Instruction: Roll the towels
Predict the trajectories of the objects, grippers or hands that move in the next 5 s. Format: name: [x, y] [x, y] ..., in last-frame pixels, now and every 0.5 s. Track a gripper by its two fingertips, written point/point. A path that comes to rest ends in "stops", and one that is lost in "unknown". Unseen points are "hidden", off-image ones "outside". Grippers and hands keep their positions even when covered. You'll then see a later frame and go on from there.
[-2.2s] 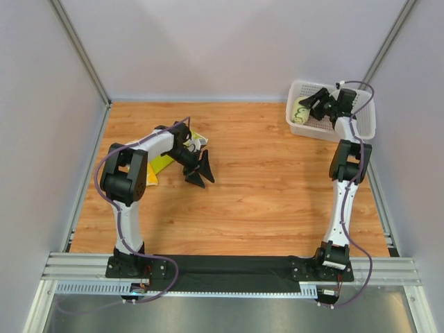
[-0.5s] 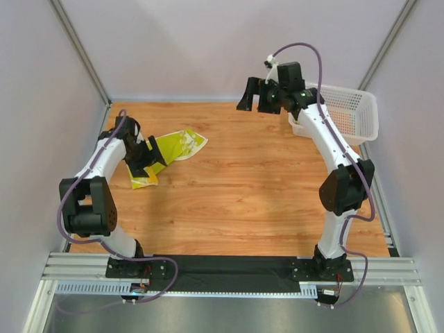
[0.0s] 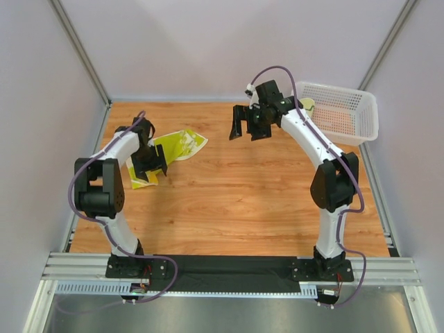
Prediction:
green crocodile-print towel: [163, 155] [163, 155] [178, 156] [196, 158] [198, 163] [196, 166] [195, 170] [196, 171] [196, 175] [236, 192] [245, 198]
robot's left gripper: [149, 181]/[166, 175] [154, 185]/[162, 183] [168, 171]/[168, 171] [172, 143]/[172, 143] [166, 175]/[166, 175] [159, 181]/[159, 181] [161, 190]/[161, 190] [163, 194]/[163, 194] [163, 194]/[163, 194] [184, 184]/[184, 184] [182, 189]/[182, 189]
robot's right gripper: [232, 138]/[252, 139] [235, 146]/[255, 147] [237, 149]/[257, 150] [252, 146]/[271, 152] [224, 156]/[243, 160] [207, 134]/[224, 140] [172, 152]/[191, 150] [187, 157]/[205, 154] [202, 155]/[202, 155] [258, 178]/[262, 179] [257, 151]/[273, 153]

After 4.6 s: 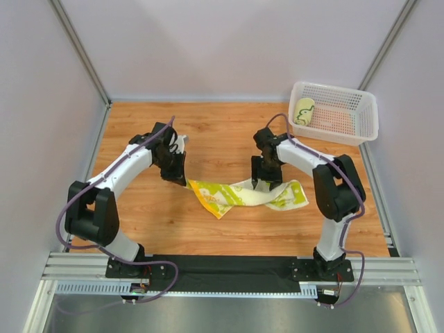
green crocodile-print towel: [247, 196] [244, 198] [244, 199] [242, 193] [238, 180] [245, 185] [247, 182] [249, 180] [249, 179] [247, 180] [243, 182]
robot's left gripper: [185, 184]/[185, 184] [183, 189]/[183, 189] [183, 190]/[183, 190] [183, 195]/[183, 195] [181, 171]/[181, 171] [179, 173]/[179, 173] [179, 175]/[190, 177] [205, 196]/[217, 200] [219, 197]/[232, 204] [223, 198]/[223, 198] [204, 204]/[204, 204]
robot's right gripper: [255, 188]/[270, 189] [257, 160]/[273, 162] [258, 181]/[271, 182] [266, 190]/[266, 190] [270, 165]/[270, 165] [290, 170]/[290, 170] [267, 168]/[290, 171] [272, 160]/[295, 164] [280, 167]/[303, 172] [286, 171]/[309, 177] [293, 177]/[311, 186]

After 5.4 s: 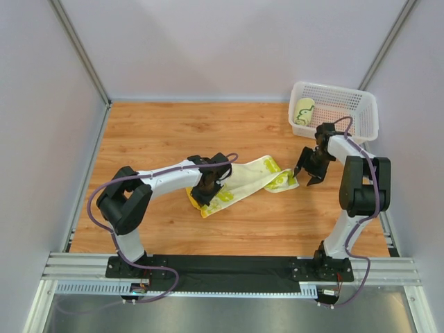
green crocodile-print towel: [241, 183] [239, 183] [244, 152] [242, 165] [238, 181] [235, 196] [232, 196] [230, 192] stops
robot's left gripper: [202, 205]/[202, 205] [201, 205]/[201, 205] [197, 158]/[197, 158] [173, 173]/[173, 173] [167, 201]/[180, 203] [176, 201]/[187, 201] [170, 185]/[180, 184] [162, 167]/[179, 166] [146, 171]/[168, 171] [135, 174]/[156, 174] [137, 172]/[159, 173]
robot's right gripper: [294, 177]/[307, 184] [293, 186]/[293, 186] [301, 136]/[301, 136] [310, 164]/[310, 164] [301, 182]/[317, 190] [266, 171]/[278, 175] [264, 178]/[276, 182] [260, 167]/[276, 171] [255, 149]/[276, 153] [262, 161]/[284, 163] [263, 161]/[285, 162]

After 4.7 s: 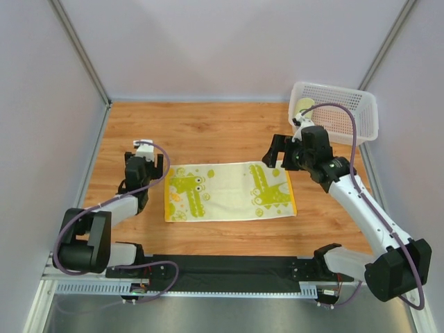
robot's left gripper: [137, 162]/[157, 163] [135, 167]/[157, 168] [134, 166]/[156, 167] [134, 166]/[156, 167] [135, 167]/[157, 169] [168, 196]/[180, 211] [179, 202]/[185, 214] [187, 165]/[196, 184] [201, 123]/[212, 146] [205, 128]/[215, 153] [201, 126]/[214, 153]
robot's right gripper: [263, 160]/[285, 161] [263, 163]/[285, 164] [264, 171]/[286, 172] [263, 173]/[285, 174] [273, 170]/[296, 173] [283, 173]/[306, 179] [271, 167]/[292, 173] [243, 144]/[263, 150] [194, 128]/[214, 136] [172, 109]/[187, 123] [162, 96]/[175, 111]

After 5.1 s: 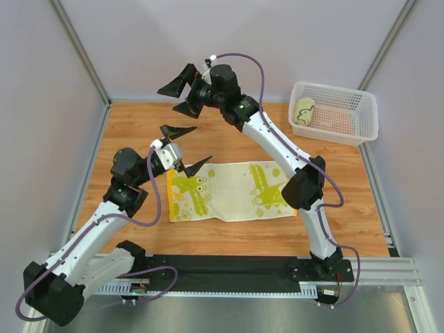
robot's left gripper: [199, 129]/[212, 155] [190, 158]/[206, 177] [125, 118]/[152, 116] [156, 205]/[178, 201] [164, 215]/[179, 210] [176, 214]/[176, 214] [167, 213]/[167, 213] [166, 213]/[166, 213] [166, 211]/[166, 211] [163, 212]/[163, 212] [165, 201]/[165, 201]
robot's right gripper: [160, 92]/[174, 108] [144, 116]/[161, 128] [188, 95]/[210, 99] [254, 143]/[275, 153] [268, 156]/[288, 165] [274, 161]/[294, 171] [285, 195]/[302, 204] [286, 208]/[301, 216] [289, 213]/[295, 216] [293, 216]/[293, 216] [290, 196]/[290, 196]

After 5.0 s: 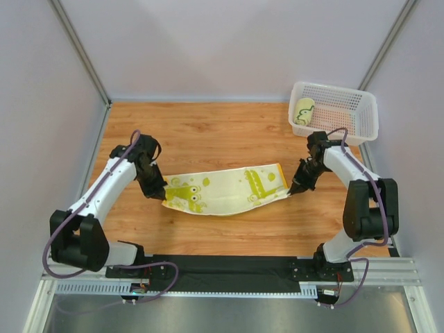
green crocodile-print towel: [225, 191] [223, 185] [223, 185] [222, 183] [221, 180] stops
robot's left gripper: [165, 199]/[165, 199] [163, 191]/[163, 191] [162, 188]/[162, 188] [162, 188]/[162, 188] [160, 184]/[161, 183] [148, 169]/[154, 165] [154, 171]/[160, 168] [166, 178]/[171, 176] [154, 177]/[159, 176] [160, 165]/[165, 164] [173, 176]/[177, 175]
robot's right gripper: [290, 194]/[290, 194] [282, 171]/[282, 171] [280, 168]/[280, 168] [278, 166]/[278, 166] [277, 164]/[280, 166] [276, 162]/[286, 168] [285, 161]/[291, 165] [254, 172]/[256, 173] [267, 172]/[268, 173] [264, 166]/[272, 170] [262, 167]/[266, 169]

